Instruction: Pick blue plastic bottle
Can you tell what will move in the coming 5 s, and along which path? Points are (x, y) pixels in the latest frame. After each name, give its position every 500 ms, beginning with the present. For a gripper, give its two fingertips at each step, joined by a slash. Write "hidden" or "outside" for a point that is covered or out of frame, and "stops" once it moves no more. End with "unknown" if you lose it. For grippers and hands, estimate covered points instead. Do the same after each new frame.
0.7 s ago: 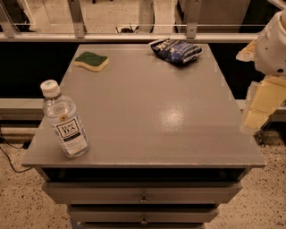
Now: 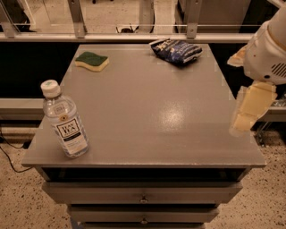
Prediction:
clear plastic tea bottle: (65, 122) (65, 122) (65, 122) (65, 122) (65, 122) (65, 122) (65, 122) (65, 122) (63, 119) (59, 113) (56, 108)
robot gripper: (235, 133)/(229, 62) (197, 133)/(196, 68) (160, 133)/(163, 74) (155, 133)/(159, 74) (150, 133)/(155, 74) (134, 133)/(142, 74) (106, 136)/(116, 78) (81, 146)/(96, 84) (69, 142)/(83, 88) (63, 130)/(72, 94) (60, 123)/(67, 99)

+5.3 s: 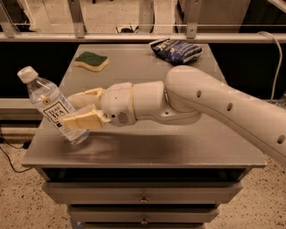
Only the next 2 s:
robot gripper: (60, 121)/(67, 99) (82, 111)/(84, 102) (103, 104)/(104, 100) (114, 109)/(123, 89) (113, 134)/(145, 67)

